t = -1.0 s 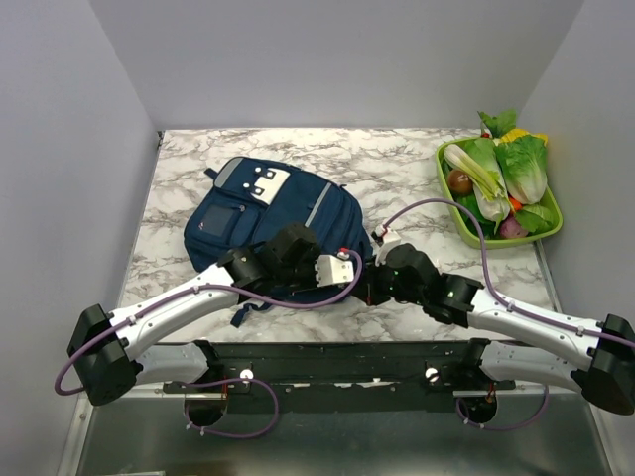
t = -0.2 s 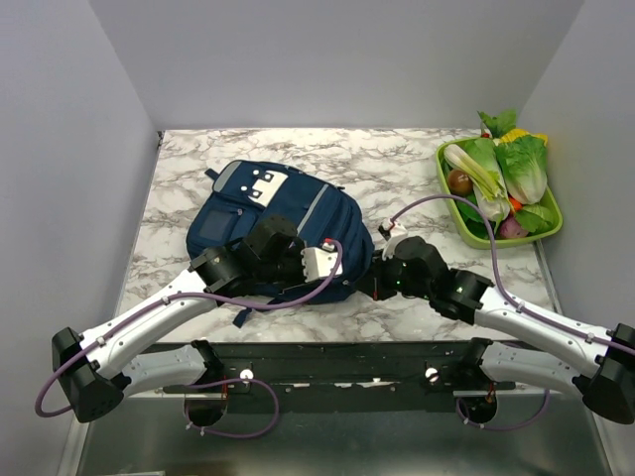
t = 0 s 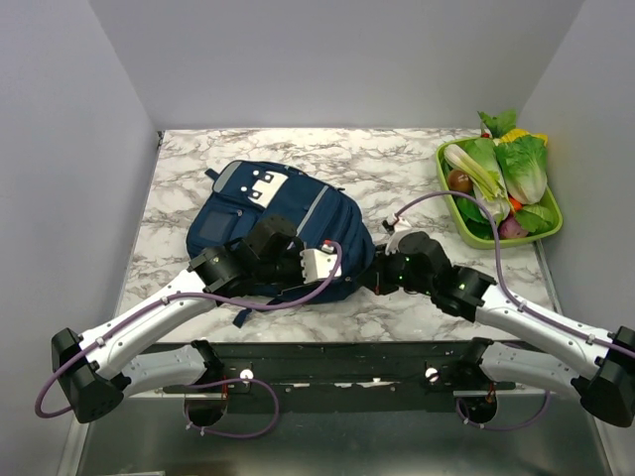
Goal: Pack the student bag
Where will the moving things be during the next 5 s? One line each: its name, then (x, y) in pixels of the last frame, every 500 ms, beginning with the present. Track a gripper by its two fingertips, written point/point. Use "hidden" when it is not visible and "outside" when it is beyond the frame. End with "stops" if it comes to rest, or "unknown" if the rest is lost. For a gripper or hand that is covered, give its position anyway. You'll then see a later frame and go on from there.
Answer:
left gripper: (295, 284)/(290, 276) (294, 285)/(289, 277) (278, 296)/(273, 289) (287, 287)/(283, 279) (324, 298)/(321, 289) (327, 305)/(327, 297) (326, 304)/(325, 295) (324, 303)/(323, 294) (317, 305)/(315, 296) (289, 316)/(290, 306) (260, 322)/(264, 313)
right gripper: (358, 282)/(358, 278) (365, 264)/(364, 260) (378, 234)/(377, 230) (371, 244)/(370, 240) (371, 268)/(371, 263) (364, 277)/(363, 272) (363, 279)/(362, 275) (362, 282)/(362, 277) (360, 282)/(360, 278) (357, 272)/(357, 268) (359, 244)/(358, 241)

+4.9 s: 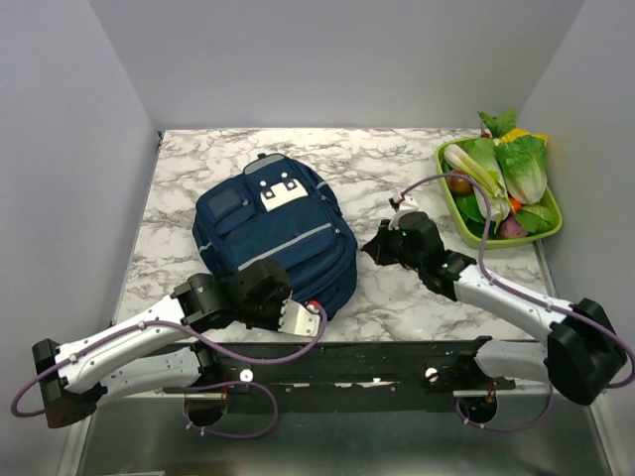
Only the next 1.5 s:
navy blue backpack: (276, 236) (271, 239) (275, 226) (278, 215)
left gripper: (266, 320)/(269, 311) (238, 328)/(244, 319) (251, 281)/(273, 261) (261, 244)/(296, 215)
right gripper: (362, 250)/(361, 247) (348, 221)/(347, 217) (364, 222)/(365, 211) (376, 222)/(380, 206)

